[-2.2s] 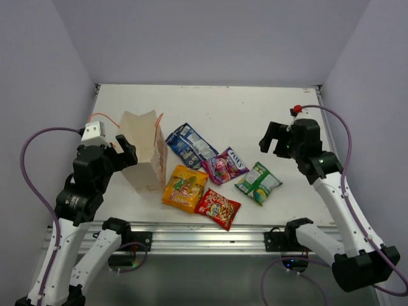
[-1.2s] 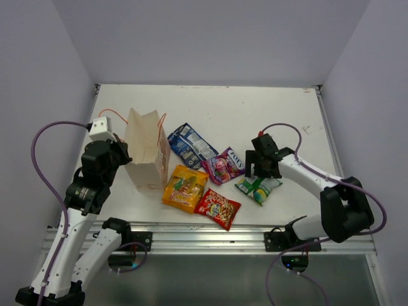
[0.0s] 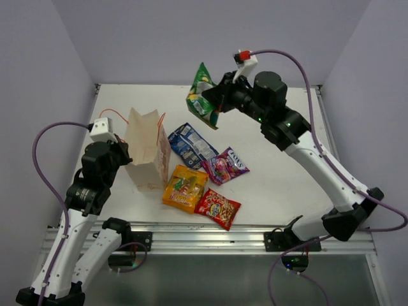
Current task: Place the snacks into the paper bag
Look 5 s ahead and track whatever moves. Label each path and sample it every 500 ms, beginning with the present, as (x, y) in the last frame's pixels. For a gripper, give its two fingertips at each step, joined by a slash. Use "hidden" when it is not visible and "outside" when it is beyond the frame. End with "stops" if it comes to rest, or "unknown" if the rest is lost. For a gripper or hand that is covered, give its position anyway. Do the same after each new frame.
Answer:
green snack packet: (203, 98) (163, 116) (134, 135) (132, 130) (133, 131) (139, 147) (144, 163) stops
orange snack packet: (185, 189) (185, 189) (185, 189) (185, 189) (185, 189) (185, 189) (185, 189) (185, 189) (186, 188) (187, 162) (169, 112)
robot's right gripper: (204, 93)/(205, 92) (119, 108)/(119, 107) (132, 135)/(132, 135) (127, 124)/(127, 124) (129, 124)/(129, 124) (127, 136)/(142, 121) (164, 156)/(182, 142) (190, 181)/(207, 172) (197, 181)/(197, 181) (197, 155)/(197, 155) (170, 82)/(170, 82)

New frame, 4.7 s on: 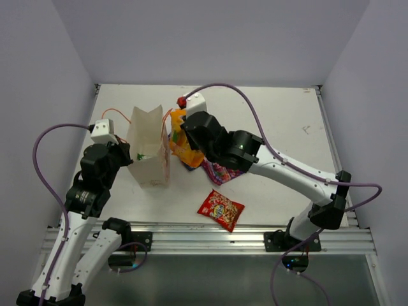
orange snack packet: (187, 138) (152, 87) (141, 109) (133, 123) (128, 125) (146, 137) (152, 144) stops
red snack packet: (221, 210) (221, 210) (221, 210) (221, 210) (221, 210) (221, 210) (221, 210) (221, 210) (221, 209) hidden (156, 91)
robot's right gripper: (191, 128)/(191, 128) (162, 76)/(163, 76) (146, 97)/(147, 96) (135, 109)/(135, 109) (126, 114)/(126, 114) (114, 125)/(132, 113) (143, 136)/(170, 118) (204, 186)/(223, 177) (210, 205)/(222, 200) (199, 173)/(201, 173) (154, 86)/(156, 86)

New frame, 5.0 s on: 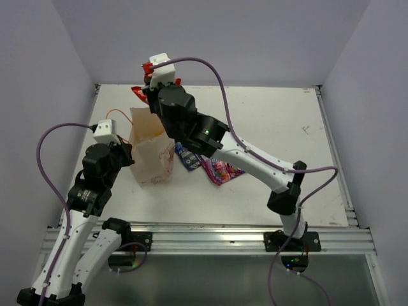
red snack packet: (156, 91) (145, 123) (135, 121) (140, 132) (143, 139) (144, 140) stops
purple candy packet: (224, 166) (224, 166) (224, 166) (224, 166) (224, 166) (224, 166) (224, 166) (223, 164) (219, 146) (167, 60) (137, 129)
robot's right gripper: (150, 84)/(152, 84) (135, 119)/(136, 119) (128, 115)/(129, 114) (133, 128)/(135, 127) (133, 138)/(151, 123) (173, 138)/(198, 127) (207, 163)/(227, 157) (212, 163)/(217, 162) (214, 143)/(214, 142) (157, 51)/(158, 51) (129, 126)/(130, 126)

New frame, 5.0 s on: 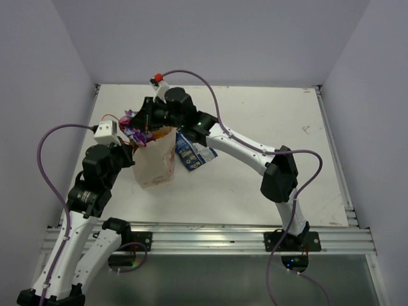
purple candy packet: (136, 129) (142, 134) (150, 138) (148, 138) (146, 137) (145, 137) (145, 137) (145, 137) (145, 137) (145, 138) (147, 141)
blue snack packet: (192, 147) (192, 147) (192, 147) (192, 147) (191, 147) (190, 148) (199, 146) (179, 76) (126, 113) (132, 120) (142, 124)
robot's right gripper: (129, 123)/(130, 123) (124, 130)/(137, 128) (130, 105)/(149, 97) (179, 145)/(201, 139) (178, 150)/(198, 144) (180, 149)/(195, 145) (196, 151)/(196, 151) (181, 77)/(182, 77) (120, 113)/(120, 113) (132, 124)/(132, 123) (147, 130)/(147, 130)

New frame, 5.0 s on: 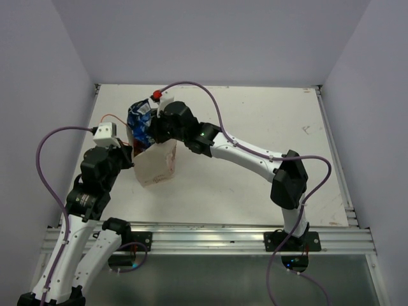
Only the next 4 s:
paper bag with orange handles: (152, 145) (153, 145) (153, 145) (153, 145) (154, 145) (170, 140) (203, 149) (203, 151) (203, 152)
blue snack packet: (143, 125) (144, 126) (143, 126) (143, 126) (146, 127) (161, 121) (191, 131) (197, 135) (199, 136)
robot's left gripper: (130, 146)/(130, 146) (131, 146)/(131, 146) (131, 144)/(131, 144) (131, 143)/(131, 143) (133, 141)/(133, 141) (149, 133)/(149, 133) (182, 145)/(182, 145) (181, 142)/(181, 142) (151, 121)/(178, 121)
robot's right gripper: (148, 131)/(149, 131) (143, 140)/(161, 127) (161, 111)/(186, 101) (165, 124)/(187, 117) (177, 128)/(177, 127) (192, 122)/(192, 122) (218, 126)/(218, 126) (216, 139)/(228, 136) (230, 119)/(254, 116)

